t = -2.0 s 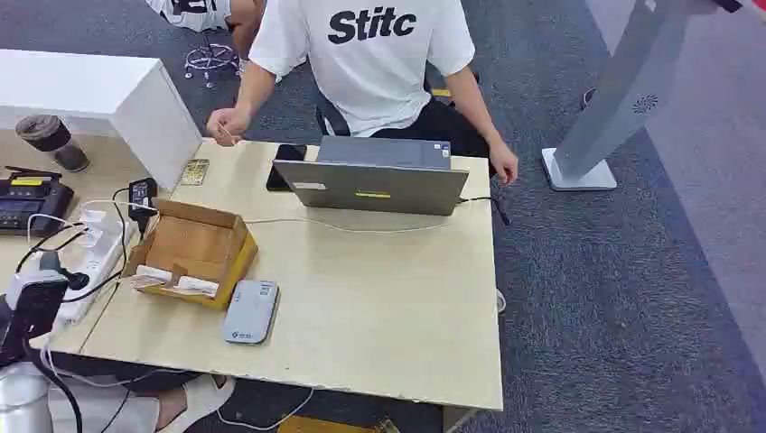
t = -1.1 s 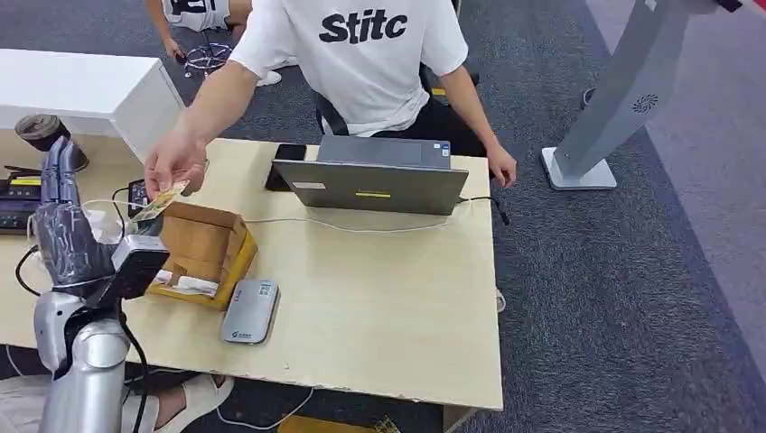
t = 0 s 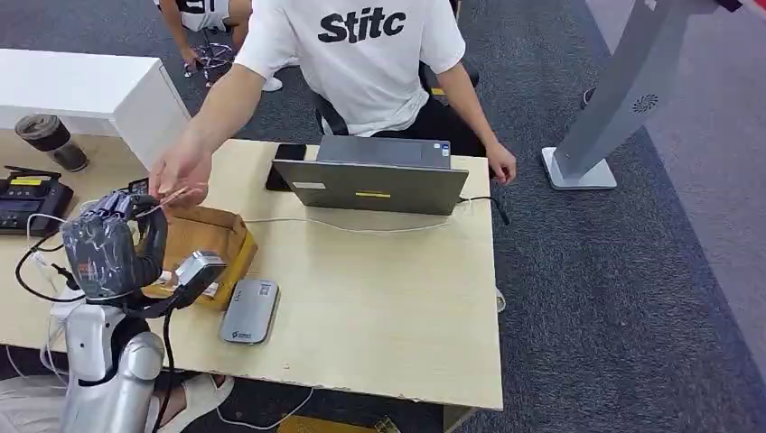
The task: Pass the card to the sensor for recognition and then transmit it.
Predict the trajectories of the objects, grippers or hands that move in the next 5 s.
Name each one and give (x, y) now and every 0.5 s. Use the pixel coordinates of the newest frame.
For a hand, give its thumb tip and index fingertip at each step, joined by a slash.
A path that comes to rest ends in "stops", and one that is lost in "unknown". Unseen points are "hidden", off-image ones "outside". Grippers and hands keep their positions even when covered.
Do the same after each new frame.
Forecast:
gold card: (162, 203) (158, 213) (196, 228) (220, 256) (228, 273) (232, 280) (239, 291) (242, 293) (230, 257) (219, 225) (177, 175)
left robot hand: (156, 207)/(141, 197) (154, 212)/(136, 207) (188, 233)/(178, 221) (214, 259)/(208, 246) (226, 275)/(219, 262) (229, 281)/(223, 268) (235, 293)/(231, 279) (238, 296)/(234, 281) (228, 260)/(221, 245) (218, 228)/(209, 213) (171, 183)/(165, 165)
human hand on the left: (168, 193)/(156, 197) (230, 170)/(223, 175) (235, 178)/(227, 182) (236, 178)/(229, 182) (237, 180)/(229, 183) (239, 182)/(230, 185) (240, 183)/(232, 186) (238, 186)/(228, 190) (220, 200)/(200, 206) (215, 215)/(191, 221) (178, 171)/(160, 173)
human hand on the right: (499, 179)/(506, 183) (498, 179)/(505, 183) (492, 173)/(498, 181) (482, 162)/(498, 168) (468, 151)/(494, 152) (462, 146)/(490, 142) (460, 146)/(490, 143) (459, 146)/(490, 145) (461, 148)/(492, 146) (463, 150)/(493, 147) (461, 117)/(485, 109)

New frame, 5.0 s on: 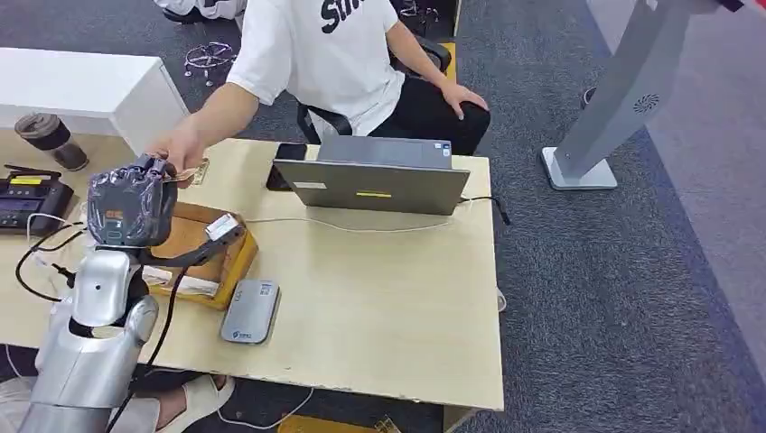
gold card: (177, 175) (227, 27) hidden (264, 114) (260, 125) (253, 143) (246, 161) (247, 169) stops
left robot hand: (171, 183)/(165, 165) (159, 195)/(122, 124) (148, 220)/(96, 154) (142, 257)/(80, 198) (143, 281)/(90, 221) (150, 296)/(115, 231) (156, 312)/(141, 240) (157, 322)/(158, 250) (161, 319)/(168, 250) (175, 312)/(186, 245) (187, 292)/(196, 260)
human hand on the left: (178, 171)/(160, 173) (250, 38)/(207, 47) (270, 5)/(250, 2) (262, 80)/(249, 86) (254, 121)/(245, 130) (248, 139)/(237, 147) (241, 157)/(230, 164) (228, 154)/(214, 160) (216, 194)/(193, 197) (209, 206)/(182, 208) (209, 206)/(183, 209)
human hand on the right: (461, 117)/(485, 109) (418, 81)/(439, 71) (405, 74)/(427, 65) (411, 87)/(433, 79) (427, 105)/(449, 101) (449, 126)/(472, 128) (471, 147)/(495, 155) (487, 158)/(507, 164) stops

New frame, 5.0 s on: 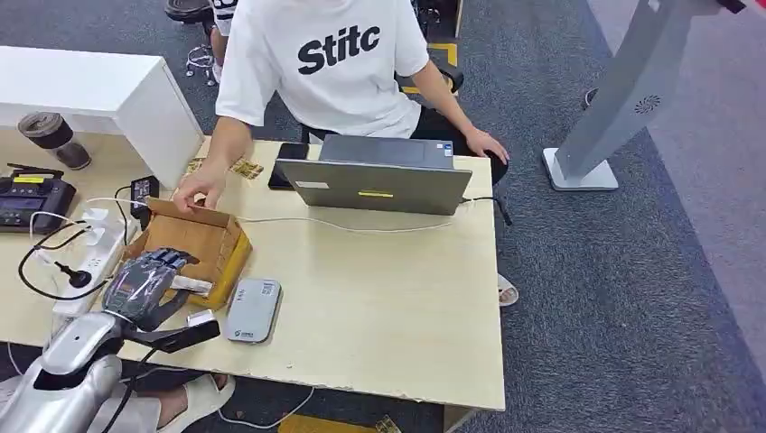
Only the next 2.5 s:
yellow cardboard box: (187, 254) (187, 254) (199, 251) (211, 249) stops
grey card reader: (254, 311) (254, 311) (264, 310) (275, 309) stops
white paper ticket: hidden hidden hidden (238, 184) (228, 172) (215, 155)
left robot hand: (187, 292)/(196, 260) (177, 280)/(181, 270) (205, 242)/(206, 230) (232, 204)/(231, 191) (230, 177)/(226, 162) (213, 160)/(206, 146)
right robot hand: outside outside outside (491, 411)/(513, 355) (487, 403)/(507, 352) (481, 392)/(498, 347)
human hand on the left: (209, 206)/(183, 209) (209, 206)/(183, 209) (212, 194)/(187, 198) (214, 183)/(190, 186) (220, 167)/(198, 173) (226, 153)/(206, 161)

